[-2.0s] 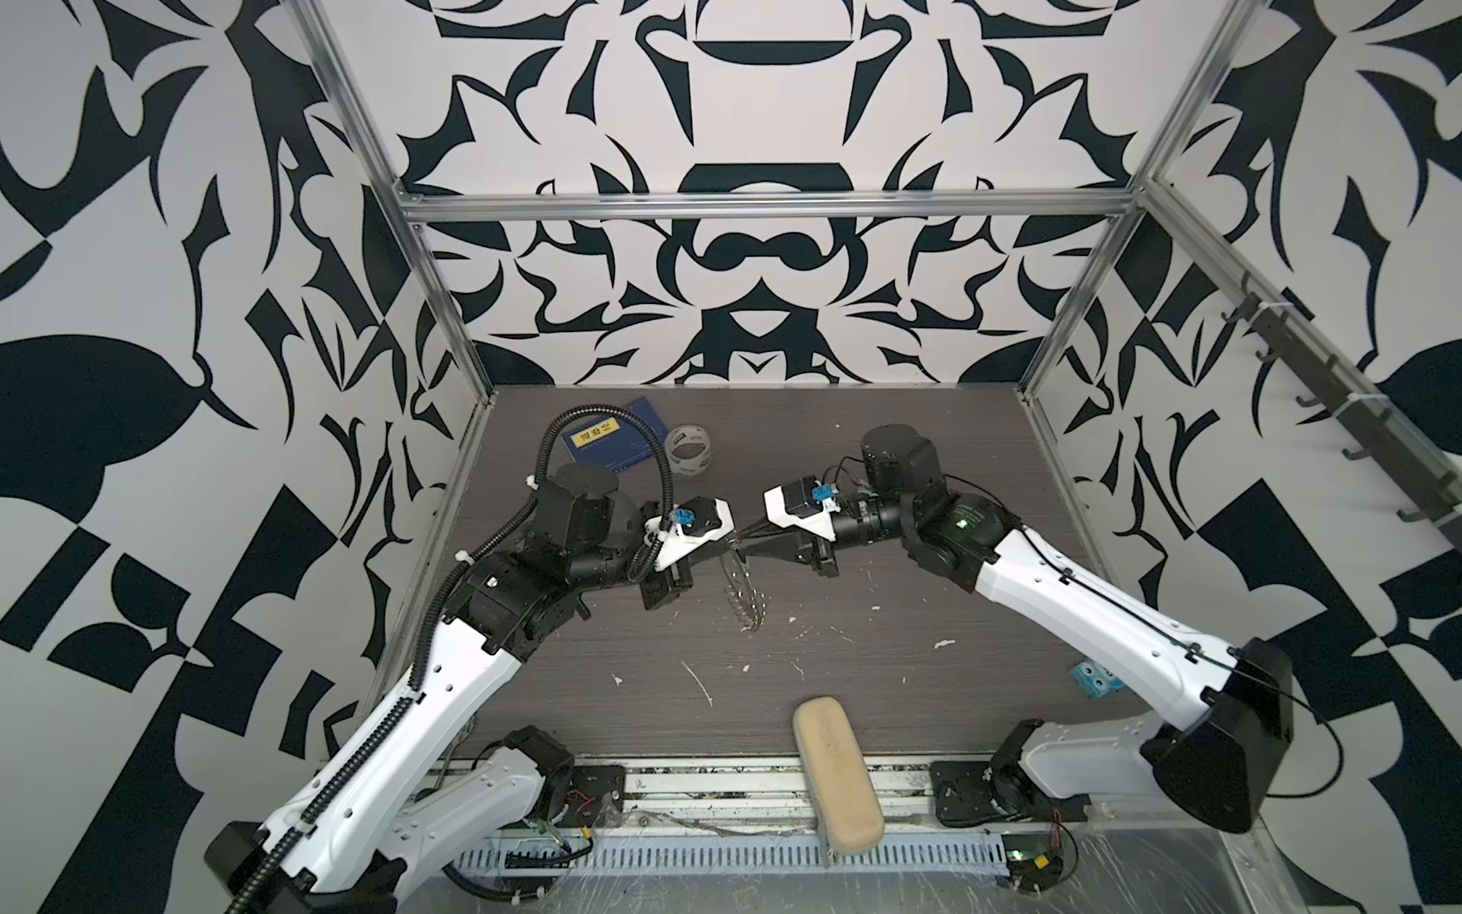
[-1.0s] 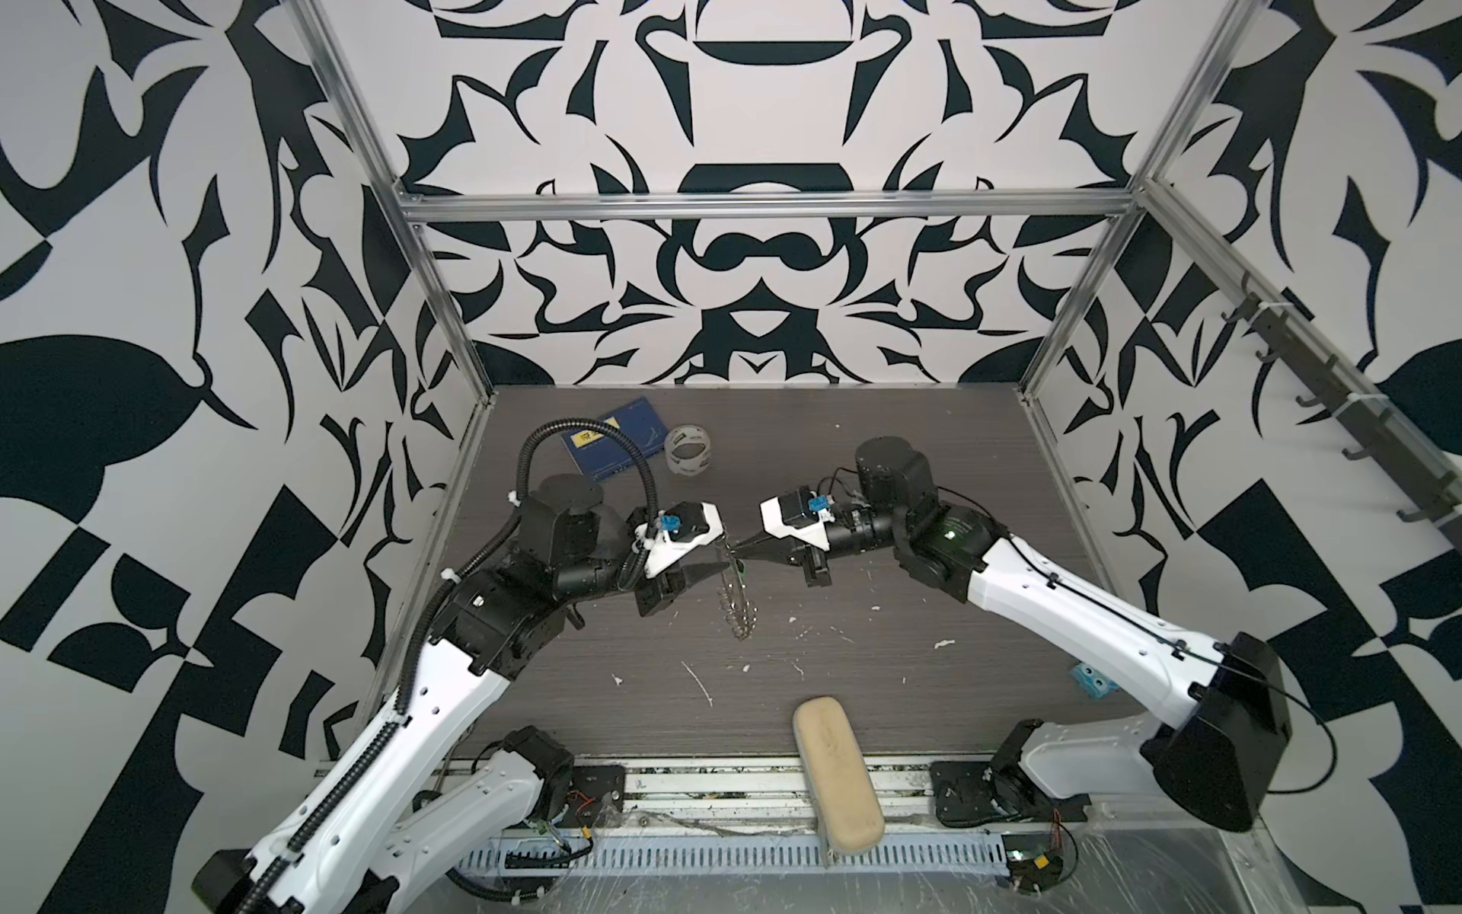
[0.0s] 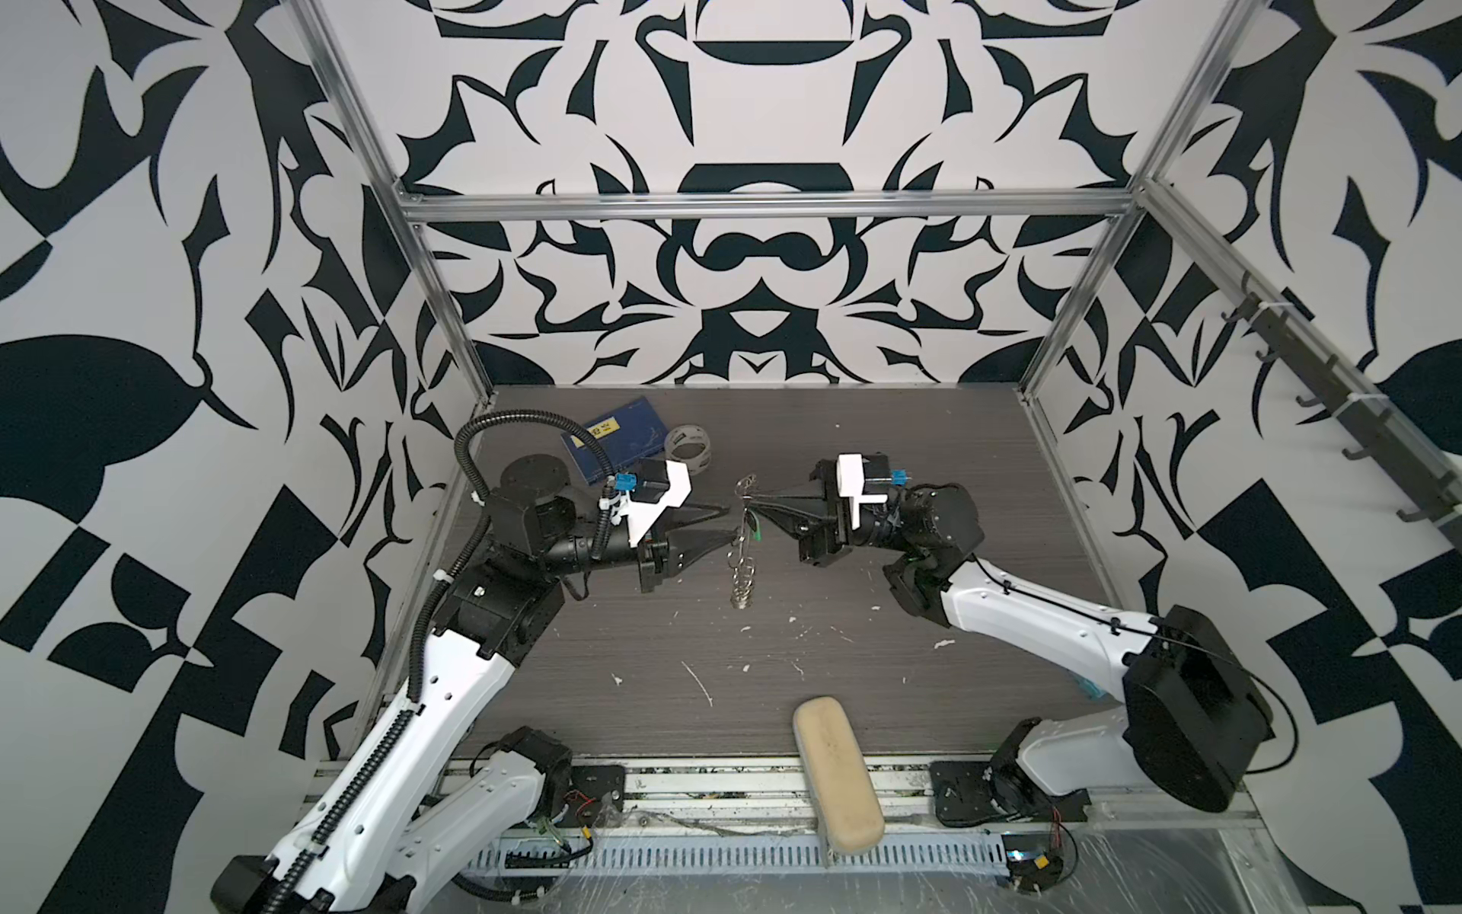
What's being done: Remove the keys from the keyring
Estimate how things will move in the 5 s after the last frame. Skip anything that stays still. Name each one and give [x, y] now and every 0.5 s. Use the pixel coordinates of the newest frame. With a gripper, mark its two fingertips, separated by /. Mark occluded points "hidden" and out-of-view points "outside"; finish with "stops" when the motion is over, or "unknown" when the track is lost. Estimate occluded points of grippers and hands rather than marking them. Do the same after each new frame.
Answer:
large metal keyring with small rings: [742, 544] [741, 549] [744, 549] [739, 558] [729, 576] [725, 573] [726, 564] [737, 543] [743, 531] [735, 539] [729, 541]
green-capped key: [752, 523] [752, 531] [746, 531] [739, 537] [734, 550] [731, 551] [733, 545] [745, 525] [749, 511] [738, 516] [734, 520]
right gripper: [745, 498]/[745, 505] [745, 503]/[745, 510] [743, 505]/[745, 522] [750, 510]/[746, 535] [735, 521]/[736, 539] [729, 529]/[730, 537] [729, 524]/[729, 531] [739, 503]/[739, 510] [742, 489]/[742, 496] [733, 493]/[733, 500] [730, 496]/[730, 503]

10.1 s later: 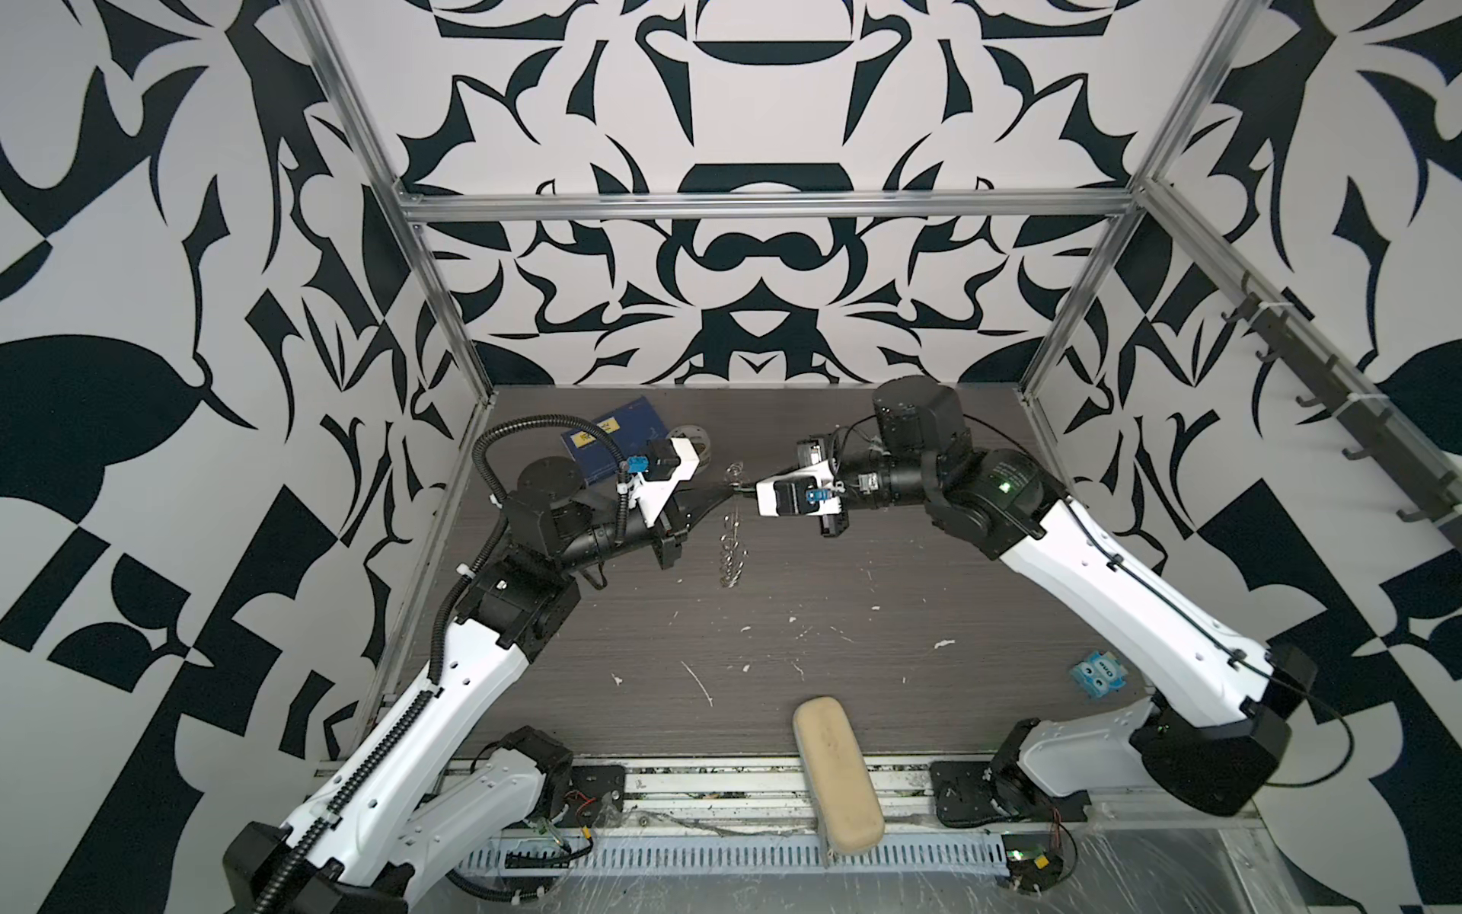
large metal keyring with small rings: [731, 526] [731, 530] [742, 528] [750, 525] [745, 492] [746, 477] [750, 474] stops
green-capped key: [749, 491] [752, 489] [756, 494] [756, 494] [755, 464] [762, 448] [766, 450] [770, 447] [776, 448] [770, 445] [766, 437]
left gripper: [736, 484]/[736, 491] [740, 487]/[740, 494] [742, 491]/[742, 498] [744, 490]/[744, 497] [741, 455]/[744, 462] [748, 436]/[750, 443] [754, 435]/[756, 442] [756, 431]/[758, 438] stops
right gripper: [740, 484]/[740, 491] [742, 482]/[742, 489] [747, 489]/[747, 496] [752, 486]/[752, 493] [755, 451]/[755, 459] [762, 434]/[762, 441] [766, 436]/[766, 443] [772, 435]/[772, 442] [778, 434]/[778, 443] [772, 431]/[772, 438] [767, 424]/[767, 431]

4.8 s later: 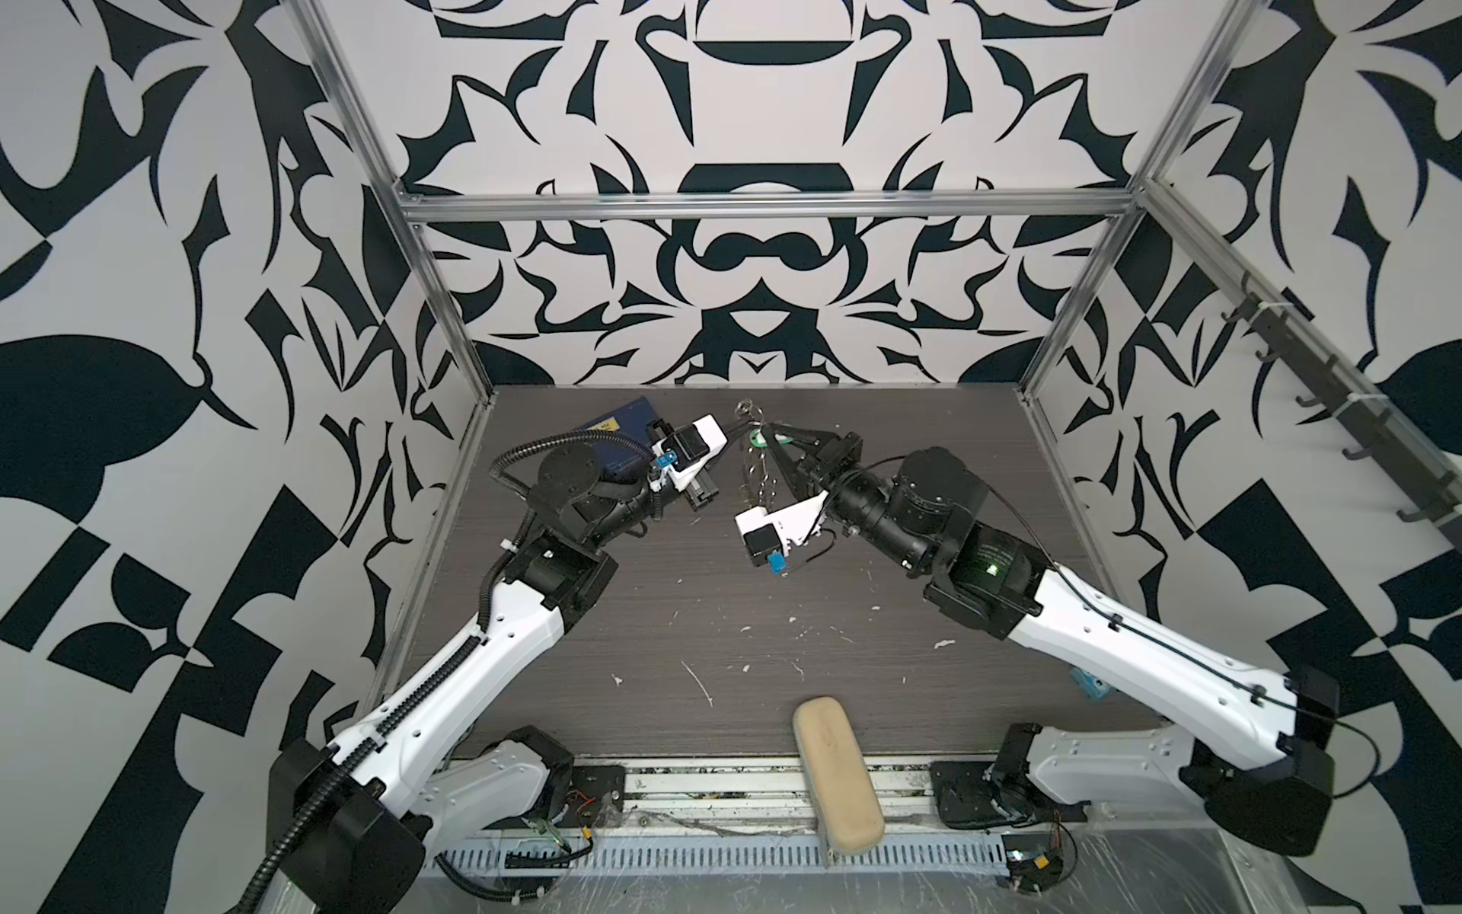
large metal keyring with small rings: [756, 464] [755, 465] [761, 468] [765, 471] [764, 478] [759, 486] [762, 495] stops
green-capped key: [761, 439] [776, 433] [786, 430] [778, 440] [773, 451] [772, 464] [776, 476] stops
left gripper: [752, 423]/[754, 430] [758, 419]/[761, 425] [766, 419]/[767, 426] [762, 425]/[762, 432] [758, 436]/[758, 442] [761, 445]/[761, 452] [763, 453]/[763, 458] [763, 456]/[763, 462] stops
right gripper: [763, 425]/[763, 432] [774, 422]/[774, 430] [780, 422]/[780, 428] [784, 435]/[781, 450] [790, 436]/[783, 456] [778, 440]/[775, 458] [768, 451]/[768, 460] [768, 455]/[768, 462] stops

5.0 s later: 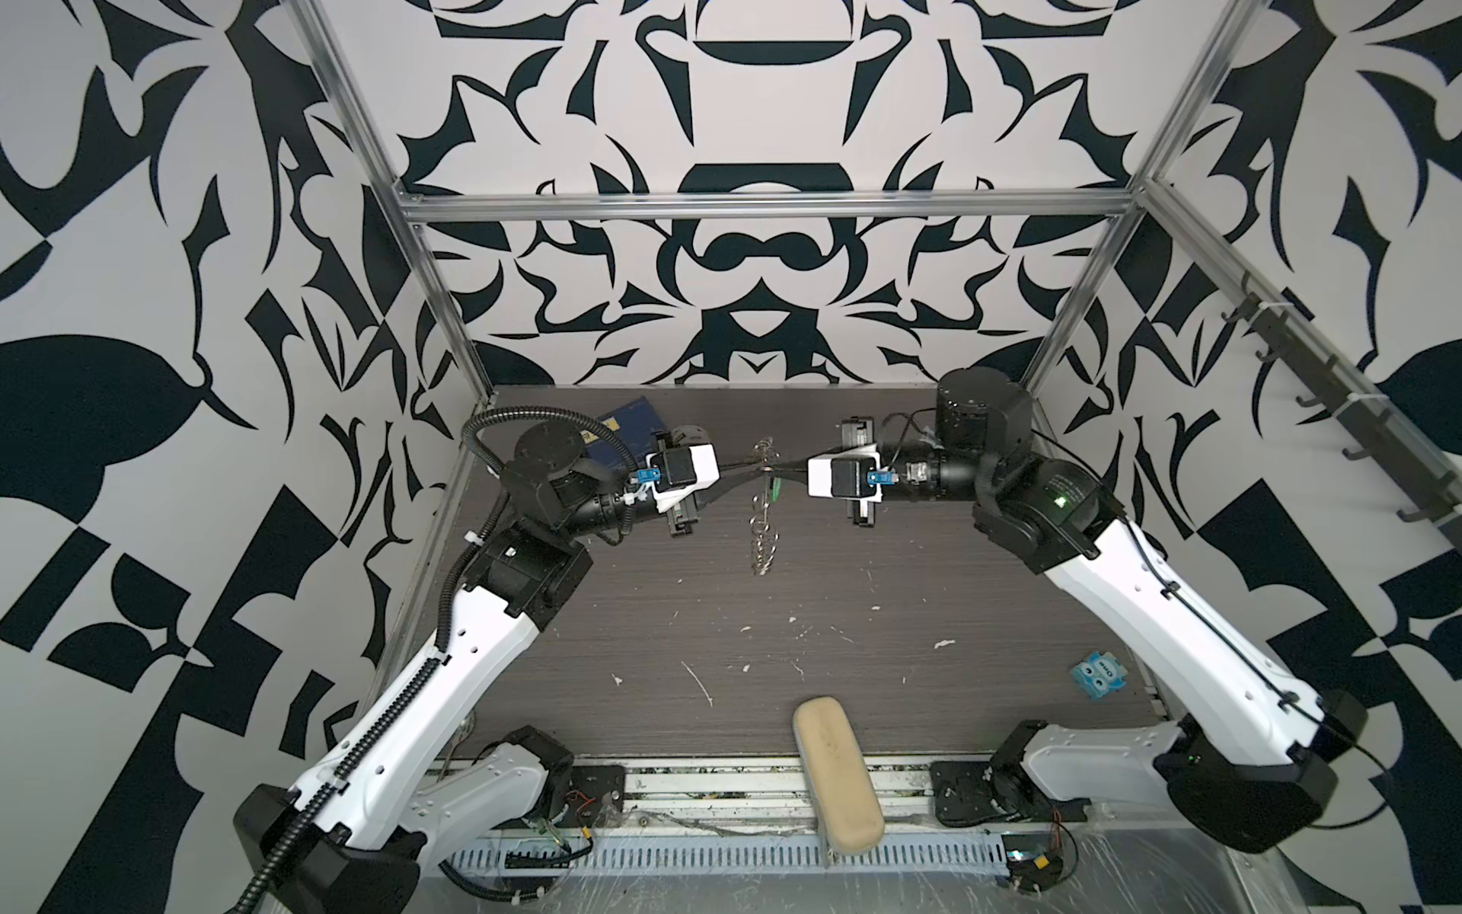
large metal keyring with small rings: [763, 505] [763, 504] [763, 503] [763, 498] [765, 475] [758, 473] [752, 503] [749, 494] stops
left gripper: [763, 464]/[763, 471] [762, 463]/[762, 469] [760, 462]/[760, 468] [759, 454]/[760, 462] [762, 419]/[765, 427] [746, 411]/[759, 434] [717, 425]/[726, 446] [729, 439]/[733, 464] [738, 446]/[738, 466] stops
right gripper: [770, 464]/[770, 471] [769, 461]/[771, 471] [767, 459]/[771, 470] [766, 454]/[766, 461] [769, 430]/[769, 437] [763, 434]/[763, 441] [756, 452]/[756, 459] [756, 448]/[756, 455] [747, 448]/[747, 455] [747, 449]/[747, 458] [763, 450]/[761, 472]

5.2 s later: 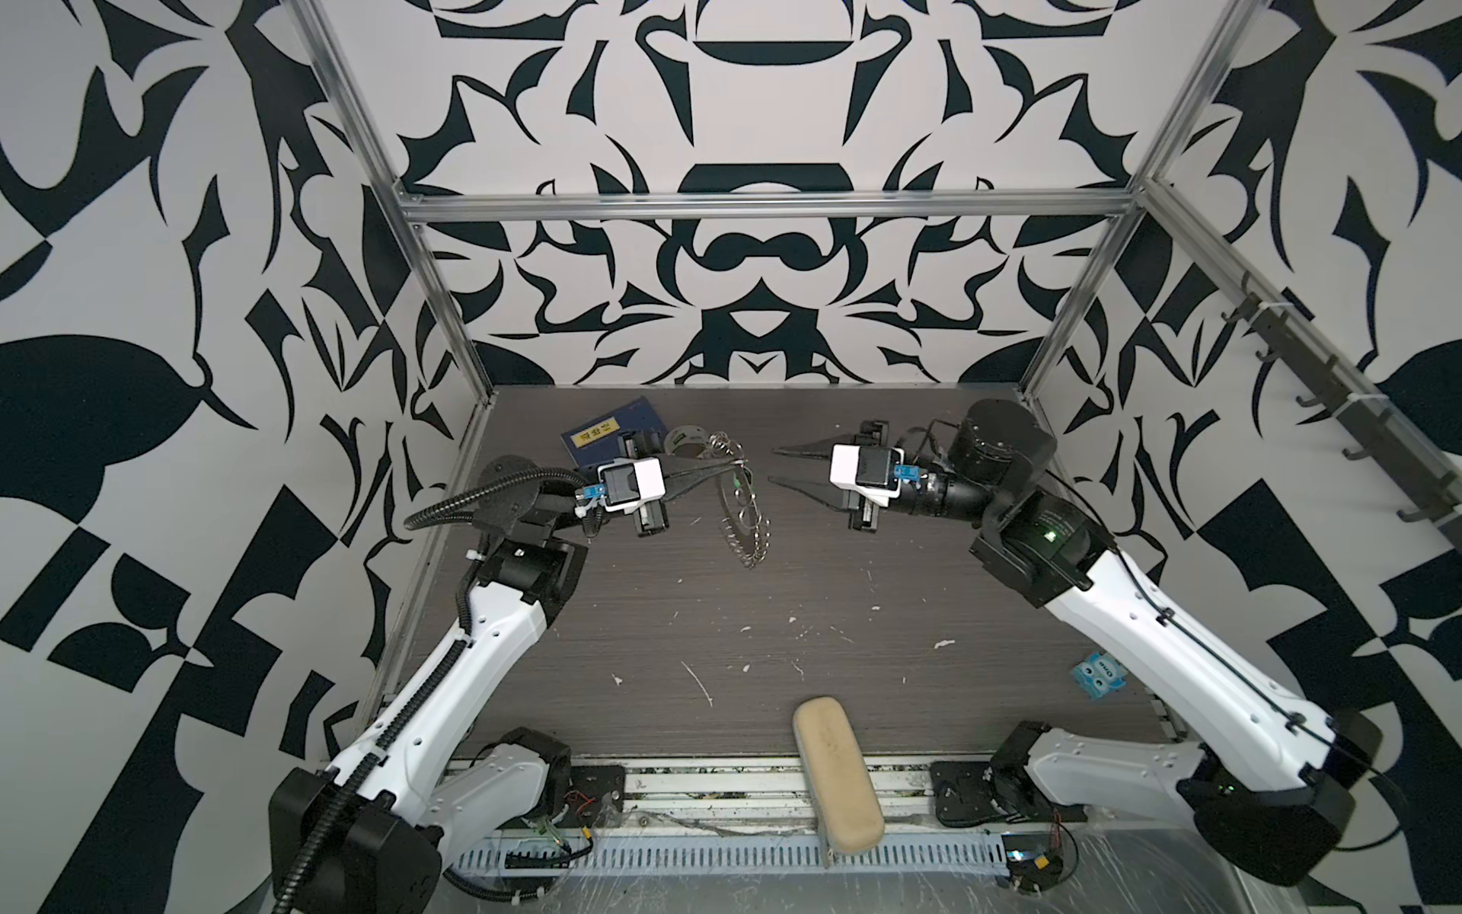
large metal keyring with small rings: [738, 498] [740, 500] [738, 498] [752, 496] [746, 492] [734, 491] [722, 488] [732, 485] [729, 482] [715, 478] [710, 468]
green-capped key: [745, 482] [745, 482] [752, 471] [772, 473] [753, 473] [740, 475] [734, 470] [736, 472] [736, 471] [725, 462] [720, 457]
left gripper: [740, 462]/[740, 466] [740, 459]/[740, 466] [738, 462]/[738, 468] [740, 464]/[740, 468] [738, 458]/[740, 463] [729, 459]/[731, 463] [721, 452]/[723, 457] [721, 452]/[724, 457] [715, 450]/[720, 457] [711, 439]/[717, 446] [708, 432]/[713, 439]
right gripper: [774, 450]/[770, 480] [752, 455]/[754, 489] [749, 464]/[747, 475] [765, 466]/[765, 475] [752, 462]/[752, 471] [746, 456]/[746, 465] [739, 447]/[739, 457] [742, 449]/[742, 457] [742, 448]/[742, 457] [735, 441]/[735, 450] [731, 436]/[731, 446]

